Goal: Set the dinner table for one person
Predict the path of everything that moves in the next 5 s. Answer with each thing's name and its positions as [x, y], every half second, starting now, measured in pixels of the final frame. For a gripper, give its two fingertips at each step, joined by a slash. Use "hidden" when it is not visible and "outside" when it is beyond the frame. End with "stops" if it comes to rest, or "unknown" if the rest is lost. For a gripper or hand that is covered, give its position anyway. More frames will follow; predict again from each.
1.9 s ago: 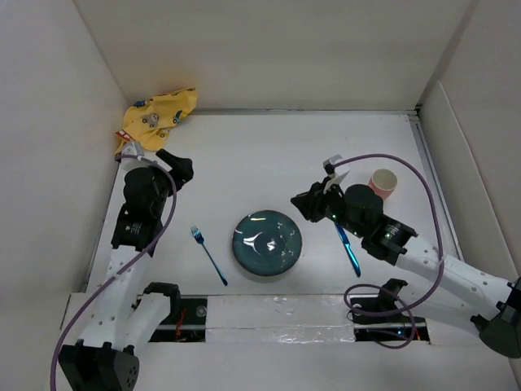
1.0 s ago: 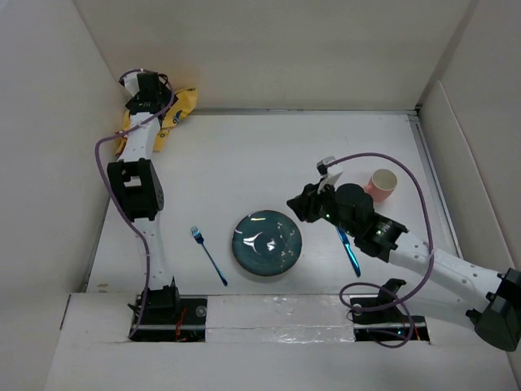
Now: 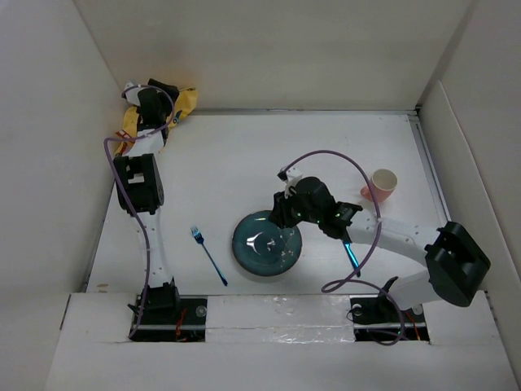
yellow car-print placemat: [155, 120] [155, 120] [155, 119] [155, 118] [155, 118] [155, 118] [155, 118] [155, 116] [165, 99] [244, 95] [248, 164]
robot's left gripper: [165, 104]/[173, 87] [161, 88]/[168, 71] [165, 94]/[166, 91] [167, 122]/[172, 114] [162, 111]/[168, 89] [170, 138]/[173, 117] [173, 121]/[172, 107] [174, 118]/[174, 116] [197, 32]/[198, 30] outside [202, 88]/[203, 87]
robot's right gripper: [267, 218]/[272, 215] [266, 221]/[270, 218] [266, 219]/[271, 216] [268, 215]/[272, 212] [267, 217]/[272, 214] [266, 219]/[271, 217] [266, 222]/[270, 220] [266, 218]/[270, 215] [265, 197]/[275, 193] [278, 161]/[296, 159] [283, 154]/[303, 157]

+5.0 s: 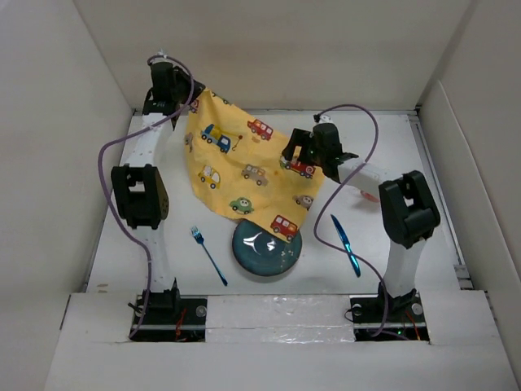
yellow car-print placemat: [249, 165] [236, 164] [237, 166] [249, 165] [254, 164] [254, 164] [254, 163] [255, 163] [252, 168] stops
robot's left gripper: [202, 85]/[203, 84] [191, 96]/[192, 95] [180, 103]/[181, 103] [172, 131]/[187, 122] [186, 168]/[201, 159] [177, 206]/[191, 191] [187, 185]/[188, 184] [168, 142]/[185, 130] [176, 194]/[191, 183] [234, 175]/[246, 171] [241, 188]/[242, 188]
robot's right gripper: [283, 152]/[303, 156] [296, 174]/[311, 177] [301, 179]/[301, 179] [317, 139]/[325, 143] [295, 192]/[299, 193] [302, 188]/[311, 190] [301, 191]/[311, 193] [300, 186]/[309, 189] [302, 186]/[311, 188] [319, 185]/[319, 185] [301, 174]/[301, 174]

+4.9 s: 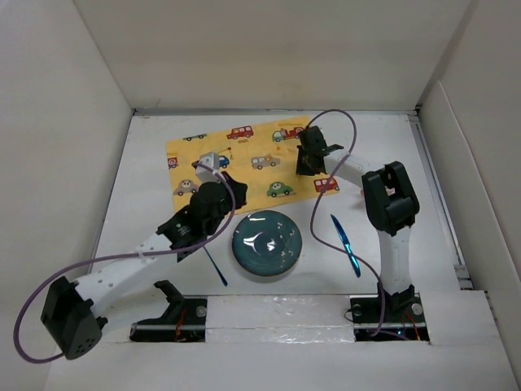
yellow car-print placemat: [251, 169] [252, 170] [251, 178] [251, 178] [253, 179] [259, 180] [265, 180] stops
dark teal plate: [267, 243] [267, 243] [267, 243] [267, 243] [267, 243] [267, 243] [267, 243] [265, 243] [261, 243] [260, 232] [260, 188]
robot's left gripper: [244, 185]/[245, 184] [236, 202]/[238, 202] [235, 204]/[243, 202] [238, 196]/[246, 195] [233, 197]/[241, 196] [235, 199]/[243, 199] [233, 200]/[245, 199] [233, 199]/[236, 199] [192, 202]/[205, 200] [187, 205]/[202, 203] [187, 205]/[201, 203]
robot's right gripper: [301, 173]/[301, 173] [306, 196]/[306, 196] [305, 193]/[307, 193] [326, 186]/[337, 189] [331, 196]/[337, 197] [342, 197]/[342, 197] [335, 187]/[347, 189] [302, 232]/[314, 233] [285, 246]/[291, 247] [287, 243]/[287, 243] [281, 163]/[281, 163]

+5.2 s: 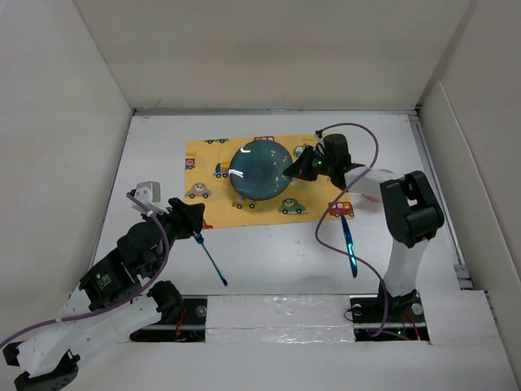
dark teal plate: [260, 170] [261, 181] stops
pink mug: [380, 186] [380, 186] [380, 186] [380, 186] [379, 186] [360, 160] [323, 125] [324, 136] stops
robot's left gripper: [187, 206]/[202, 204] [189, 206]/[204, 204] [190, 206]/[203, 205] [194, 207]/[204, 207] [187, 208]/[199, 209] [191, 207]/[204, 207] [194, 207]/[208, 206] [195, 207]/[208, 206] [196, 207]/[209, 206] [194, 206]/[197, 207] [186, 211]/[190, 211]
robot's right gripper: [284, 172]/[284, 172] [281, 181]/[285, 184] [305, 162]/[305, 162] [397, 174]/[411, 186] [392, 189]/[395, 192] [371, 150]/[372, 150] [333, 132]/[333, 132] [338, 136]/[338, 136] [330, 128]/[342, 130] [339, 201]/[341, 202] [334, 238]/[348, 245]

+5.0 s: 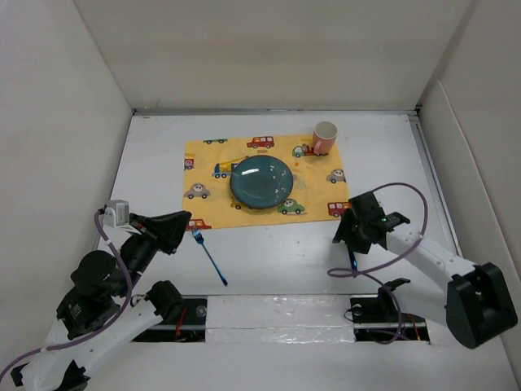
metallic blue knife: [349, 245] [349, 245] [323, 247] [304, 246] [290, 247] [276, 261] [277, 261] [278, 261] [277, 261] [281, 261] [287, 264]
robot's left gripper: [187, 211]/[190, 211] [186, 212]/[189, 213] [184, 212]/[187, 213] [184, 212]/[187, 213] [186, 213]/[189, 214] [187, 214]/[190, 215] [189, 213]/[192, 215] [191, 212]/[194, 213] [175, 211]/[180, 212] stops
robot's right gripper: [334, 240]/[349, 247] [338, 242]/[355, 249] [318, 251]/[323, 253] [296, 251]/[302, 252] [280, 253]/[284, 253] [271, 274]/[281, 274] [274, 273]/[280, 274] [273, 269]/[282, 269] [277, 260]/[281, 260] [279, 263]/[288, 264] [281, 271]/[288, 272]

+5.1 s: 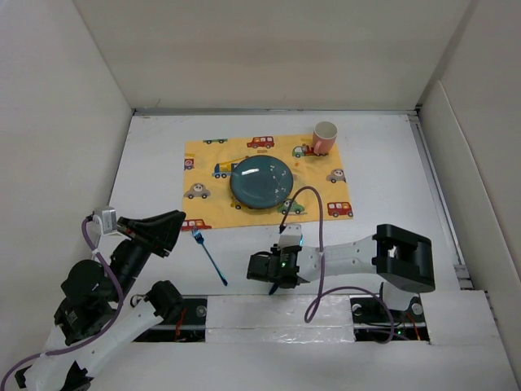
metallic blue knife: [287, 264] [282, 263] [280, 263] [296, 259] [312, 209] [308, 185] [308, 179] stops
robot's left gripper: [179, 210]/[184, 211] [179, 210]/[183, 211] [178, 209]/[182, 210] [179, 209]/[183, 209] [184, 207]/[189, 207] [181, 207]/[186, 207] [180, 207]/[185, 207] [180, 207]/[188, 206] [199, 218]/[215, 212] [210, 248]/[221, 241] [208, 256]/[216, 251]
robot's right gripper: [281, 272]/[286, 272] [276, 271]/[281, 271] [277, 269]/[279, 269] [294, 265]/[297, 265] [310, 212]/[312, 212] [308, 184]/[310, 184] [307, 185]/[309, 185] [305, 169]/[317, 169] [314, 183]/[314, 183] [318, 185]/[320, 185] [312, 187]/[315, 187]

